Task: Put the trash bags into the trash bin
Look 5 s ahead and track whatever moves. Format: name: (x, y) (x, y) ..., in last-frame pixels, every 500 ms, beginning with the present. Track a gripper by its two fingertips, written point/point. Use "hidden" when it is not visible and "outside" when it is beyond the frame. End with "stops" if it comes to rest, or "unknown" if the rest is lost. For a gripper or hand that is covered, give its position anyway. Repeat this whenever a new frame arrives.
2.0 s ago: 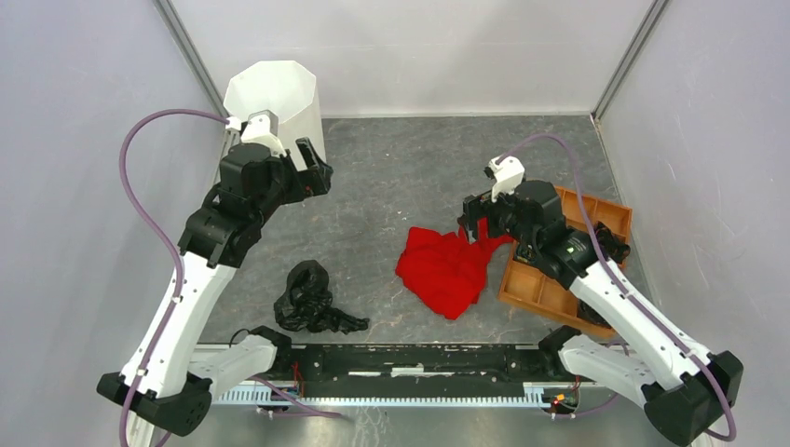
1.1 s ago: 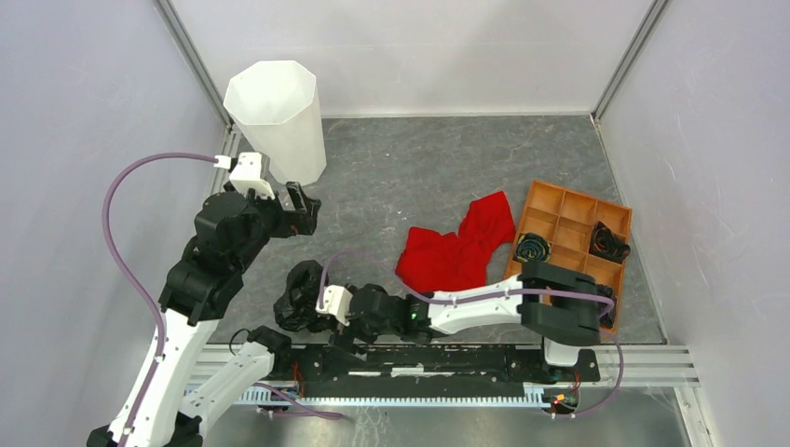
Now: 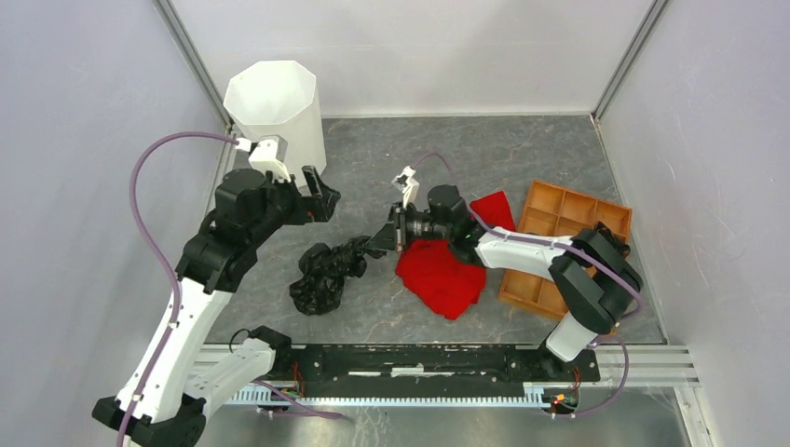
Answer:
black trash bag: (328, 273) (378, 229) (387, 201) (384, 204) (384, 222) (363, 209) (348, 240) (350, 252) (356, 252) stops
robot's left gripper: (302, 194)/(337, 193) (347, 212)/(371, 211) (350, 204)/(370, 203) (345, 182)/(361, 186) (357, 187)/(357, 187) (351, 118)/(351, 118) (346, 208)/(347, 208) (339, 233)/(357, 228) (346, 262)/(367, 252) (354, 268)/(369, 261) (366, 278)/(378, 271)
robot's right gripper: (367, 244)/(367, 244) (394, 203)/(394, 203) (395, 173)/(395, 173) (398, 164)/(398, 164) (402, 182)/(402, 182) (381, 142)/(381, 142) (404, 240)/(404, 240) (418, 264)/(419, 264) (420, 270)/(437, 245) (386, 265)/(392, 252) (389, 257)/(389, 257)

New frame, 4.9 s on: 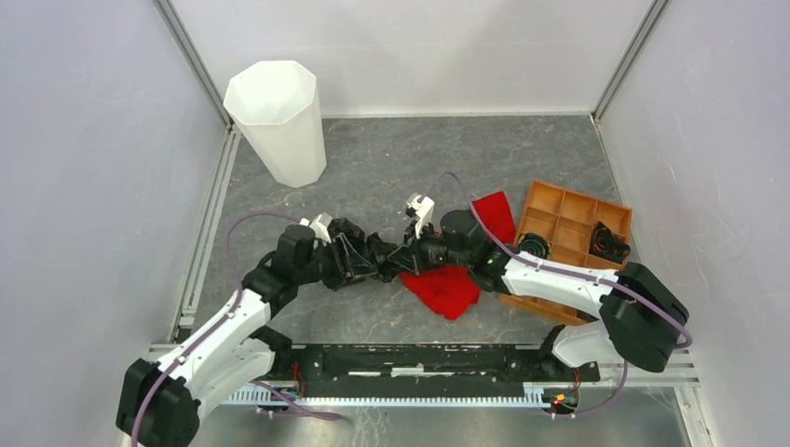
black trash bag: (359, 253) (364, 251) (384, 175) (387, 220) (366, 200) (370, 211) (377, 157) (351, 177) (356, 210) (361, 230) (366, 238)
robot's left gripper: (365, 277)/(376, 270) (368, 265)/(369, 265) (326, 127)/(326, 127) (330, 250)/(330, 250) (283, 154)/(283, 154) (318, 174)/(318, 174) (291, 210)/(291, 210) (271, 207)/(277, 206) (237, 191)/(275, 191) (345, 178)/(375, 194) (354, 189)/(354, 189)
robot's right gripper: (389, 256)/(389, 256) (397, 250)/(397, 250) (422, 146)/(422, 146) (419, 257)/(419, 257) (428, 164)/(428, 164) (397, 184)/(397, 184) (434, 203)/(434, 203) (417, 153)/(417, 153) (406, 166)/(406, 166) (404, 180)/(404, 180) (398, 187)/(405, 174)

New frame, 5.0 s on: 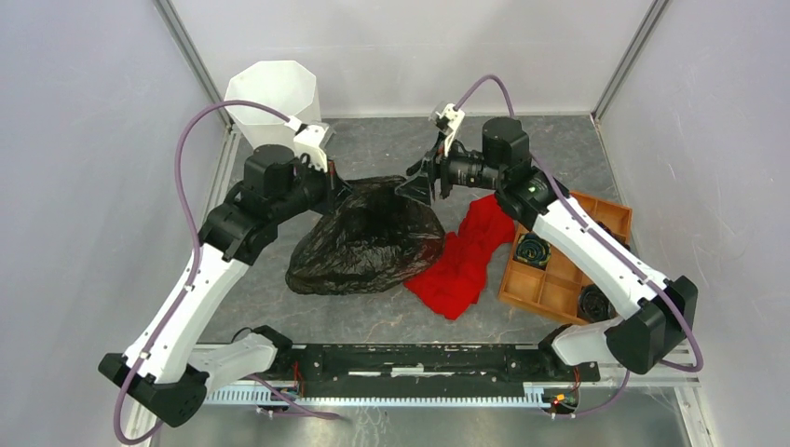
black trash bag: (367, 238) (376, 236) (382, 231) (384, 173) (380, 210) (377, 225) (379, 222) (377, 225) (385, 224) (395, 212) (398, 205)
robot's left gripper: (353, 189)/(353, 189) (368, 183)/(368, 183) (378, 178)/(378, 178) (365, 106)/(365, 106) (323, 161)/(323, 161) (321, 160)/(321, 160) (333, 230)/(333, 230) (321, 188)/(321, 188) (349, 166)/(349, 166) (301, 135)/(339, 127) (298, 92)/(335, 85)
robot's right gripper: (397, 189)/(407, 173) (422, 243)/(447, 230) (434, 254)/(444, 251) (421, 133)/(421, 133) (434, 184)/(434, 184) (431, 187)/(431, 187) (439, 250)/(439, 250) (440, 242)/(440, 242) (451, 222)/(451, 222) (476, 185)/(476, 185) (482, 176)/(482, 176)

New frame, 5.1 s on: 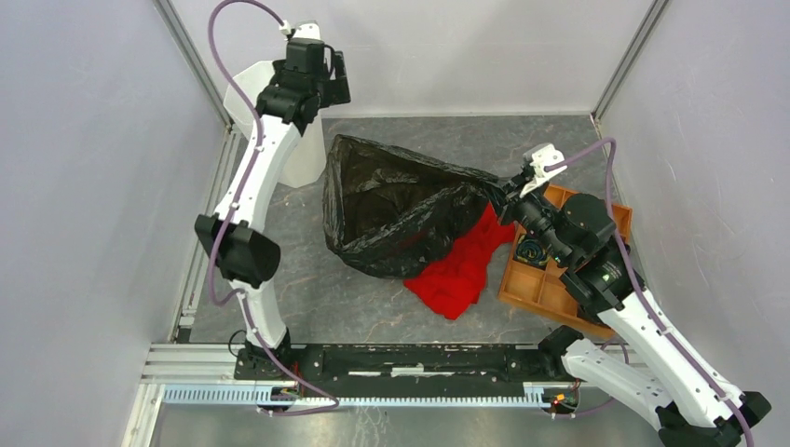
black trash bag: (399, 204) (396, 208) (397, 213) (408, 211) (420, 208) (433, 205) (436, 206) (442, 207) (423, 175) (382, 142) (313, 126)
white trash bin: (279, 121) (277, 124) (271, 167) (280, 189) (291, 199) (301, 209) stops
robot's left gripper: (301, 96)/(337, 90) (307, 107)/(317, 106) (307, 132)/(307, 132) (325, 185)/(325, 185) (328, 203)/(351, 206) (339, 181)/(370, 185) (355, 179)/(385, 182) (368, 184)/(393, 186) (390, 162)/(390, 162) (261, 88)/(261, 88) (208, 96)/(208, 96)
robot's right gripper: (481, 178)/(481, 178) (480, 187)/(480, 187) (476, 193)/(476, 193) (486, 184)/(486, 184) (508, 178)/(508, 178) (508, 179)/(508, 179) (510, 174)/(510, 174) (518, 172)/(518, 172) (518, 166)/(518, 166) (448, 99)/(448, 99) (361, 126)/(361, 126)

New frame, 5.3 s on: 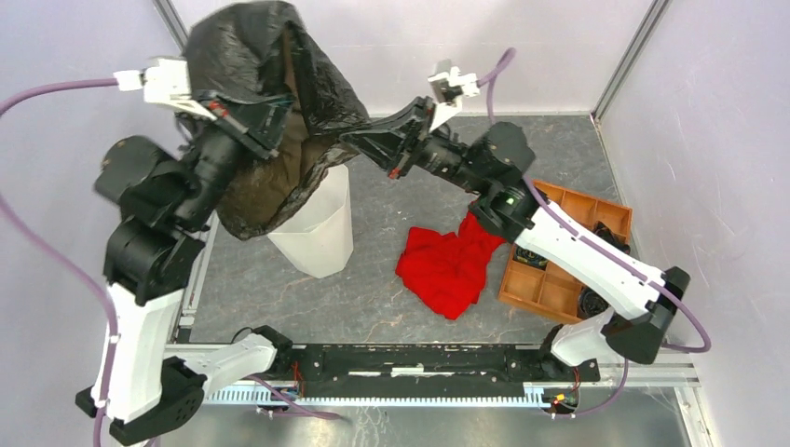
black trash bag: (275, 117) (299, 163) (307, 175) (314, 173) (324, 170) (327, 175) (324, 184) (308, 183) (329, 185) (356, 179) (341, 178)
white trash bin: (302, 210) (302, 210) (302, 210) (302, 210) (302, 210) (302, 210) (302, 210) (301, 212) (311, 214) (334, 214) (341, 214)
robot's left gripper: (290, 95)/(290, 95) (314, 109)/(314, 109) (317, 111)/(317, 111) (317, 115)/(320, 116) (246, 145)/(281, 142) (275, 128)/(316, 117) (289, 171)/(323, 163) (272, 202)/(303, 192) (324, 208)/(349, 201) (365, 205)/(384, 197) (307, 192)/(339, 185)
robot's right gripper: (342, 132)/(342, 132) (293, 171)/(311, 135) (285, 169)/(312, 136) (283, 154)/(285, 153) (332, 152)/(332, 152) (331, 179)/(331, 179) (322, 181)/(322, 181) (277, 175)/(277, 175) (311, 173)/(311, 173) (344, 147)/(344, 147) (320, 146)/(320, 146)

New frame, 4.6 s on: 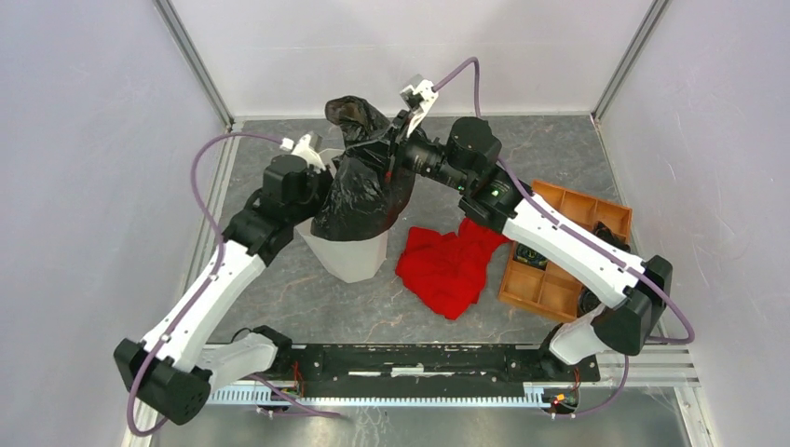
black trash bag: (363, 177) (333, 179) (341, 183) (357, 178) (341, 169) (332, 171) (331, 177) (331, 183) (332, 187) (334, 180) (336, 179)
robot's left gripper: (356, 199)/(377, 191) (296, 198)/(330, 192) (277, 197)/(312, 190) (244, 203)/(277, 197) (310, 202)/(335, 206) (289, 220)/(316, 226) (236, 205)/(267, 213) (300, 176)/(328, 181) (291, 191)/(322, 199) (291, 193)/(322, 202) (303, 187)/(310, 187)
robot's right gripper: (348, 147)/(348, 147) (294, 160)/(294, 160) (324, 160)/(324, 160) (336, 131)/(336, 131) (296, 139)/(296, 139) (291, 158)/(291, 158) (299, 163)/(299, 163) (294, 166)/(294, 166) (297, 169)/(297, 169) (301, 158)/(301, 158) (300, 177)/(312, 169)

